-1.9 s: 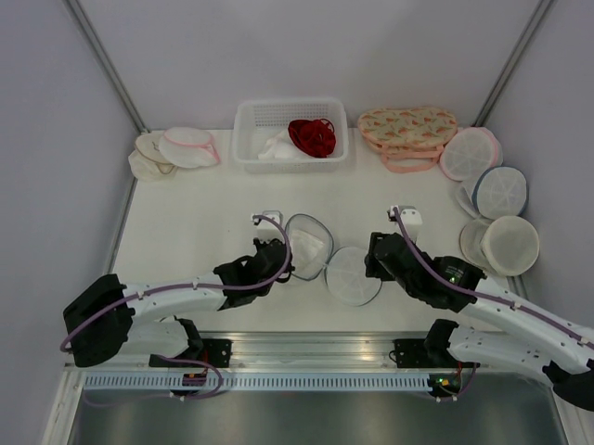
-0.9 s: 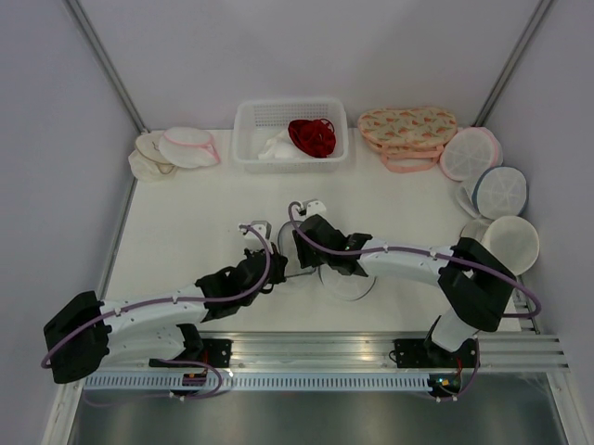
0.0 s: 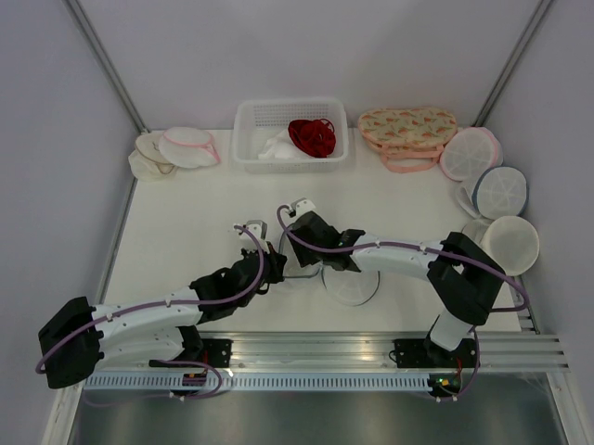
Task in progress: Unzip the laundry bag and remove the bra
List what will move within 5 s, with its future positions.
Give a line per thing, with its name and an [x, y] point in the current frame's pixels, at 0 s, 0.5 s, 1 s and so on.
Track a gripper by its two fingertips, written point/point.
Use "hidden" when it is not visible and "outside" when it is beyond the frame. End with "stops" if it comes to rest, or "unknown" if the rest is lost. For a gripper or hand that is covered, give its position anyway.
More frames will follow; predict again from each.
round white mesh laundry bag with blue-grey trim: [328, 266] [328, 270] [324, 273] [319, 276] [319, 279] [320, 279] [322, 272] [326, 282] [325, 291] [323, 292] [320, 293]
white satin bra: [300, 256] [300, 258] [298, 262] [299, 263] [305, 257] [307, 246] [301, 216] [306, 182] [308, 159] [298, 120] [298, 129]
robot's left gripper: [285, 257]/[285, 257] [285, 258]/[285, 258] [284, 259]/[284, 259] [283, 260]/[283, 260] [284, 260]/[284, 260] [285, 262]/[285, 262] [284, 266]/[284, 266] [281, 268]/[281, 268] [278, 267]/[278, 267] stops
robot's right gripper: [299, 254]/[312, 247] [306, 259]/[310, 257] [306, 266]/[306, 266] [295, 276]/[295, 276] [314, 254]/[314, 254] [321, 254]/[321, 254] [307, 220]/[307, 220] [330, 187]/[330, 187] [324, 157]/[324, 157] [313, 113]/[313, 113] [314, 122]/[334, 126]

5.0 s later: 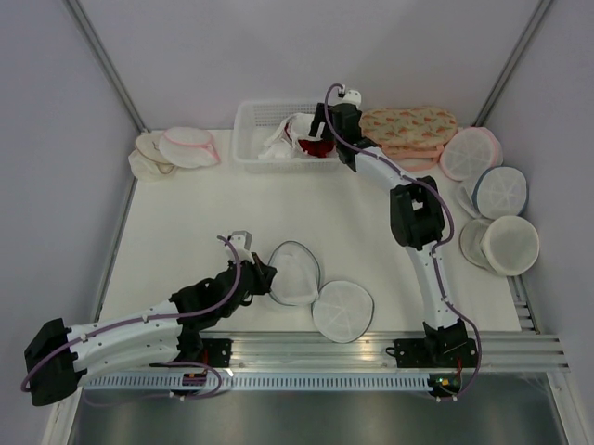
round white mesh laundry bag with blue-grey trim: [320, 293] [320, 293] [317, 294] [317, 294] [314, 297] [312, 296] [311, 294] [310, 290] [327, 279] [327, 271] hidden
robot's left gripper: [275, 269]/[275, 269] [272, 271]/[272, 271] [269, 273]/[269, 273] [269, 273]/[269, 273] [269, 276]/[269, 276] [269, 276]/[269, 276] [271, 275]/[271, 275] [271, 274]/[271, 274] [261, 271]/[285, 265] [244, 265]/[265, 259] [233, 271]/[256, 263]
robot's right gripper: [313, 124]/[338, 128] [345, 128]/[377, 135] [343, 264]/[367, 265] [349, 295]/[349, 295] [349, 310]/[349, 310] [340, 299]/[347, 299] [359, 310]/[374, 312] [349, 315]/[349, 315] [377, 280]/[377, 280] [323, 243]/[323, 243] [265, 302]/[285, 281]

